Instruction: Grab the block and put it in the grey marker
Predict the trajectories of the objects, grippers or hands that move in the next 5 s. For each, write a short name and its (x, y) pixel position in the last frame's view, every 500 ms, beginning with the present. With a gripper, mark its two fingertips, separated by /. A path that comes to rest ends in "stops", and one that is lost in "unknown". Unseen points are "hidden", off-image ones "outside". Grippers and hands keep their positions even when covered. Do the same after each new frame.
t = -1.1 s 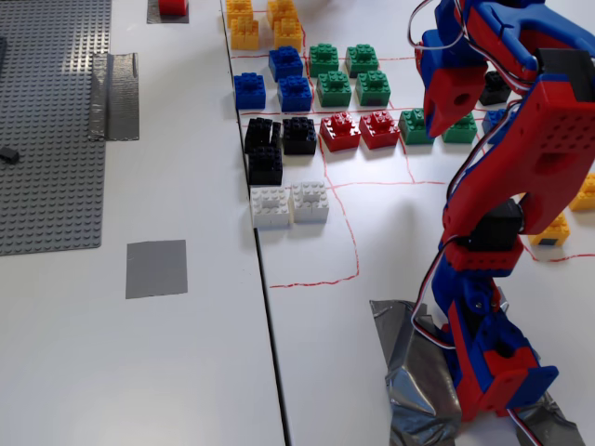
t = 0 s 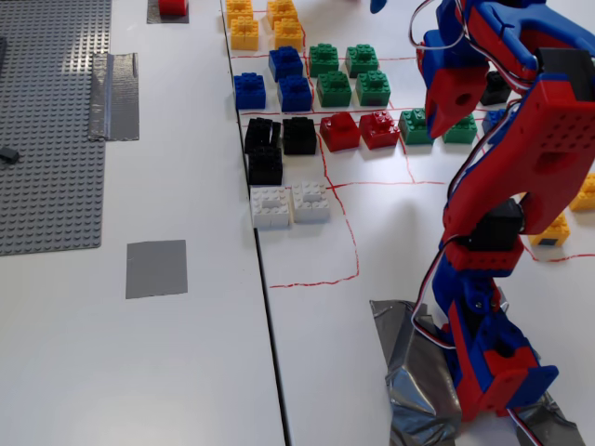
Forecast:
red and blue gripper: (428, 133)/(432, 138) outside outside outside outside outside outside outside outside outside (472, 39)/(494, 66)

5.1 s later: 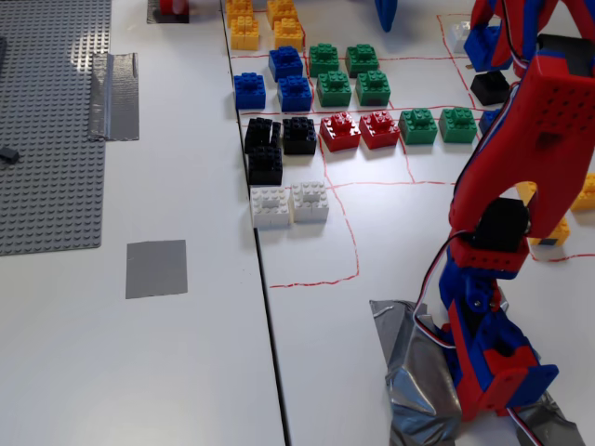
blue block: (487, 47) (455, 73) (401, 98) (329, 123) (268, 160) (218, 206) (176, 247) (166, 258) stops
green block: (373, 87) (373, 87) (373, 87) (398, 77) hidden hidden hidden hidden hidden hidden hidden
red and blue gripper: (472, 39)/(494, 66) (440, 65)/(464, 92) (384, 90)/(411, 117) (310, 115)/(345, 142) (247, 153)/(288, 178) (195, 201)/(238, 221) (152, 243)/(197, 261) (142, 252)/(187, 270) (110, 246)/(178, 271) (164, 195)/(200, 210) (256, 142)/(263, 148)

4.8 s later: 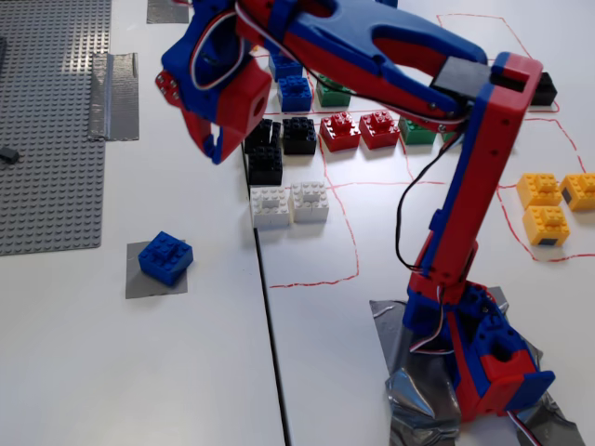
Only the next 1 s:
red and blue gripper: (210, 158)/(218, 164) (325, 119)/(331, 125) (440, 80)/(443, 85)

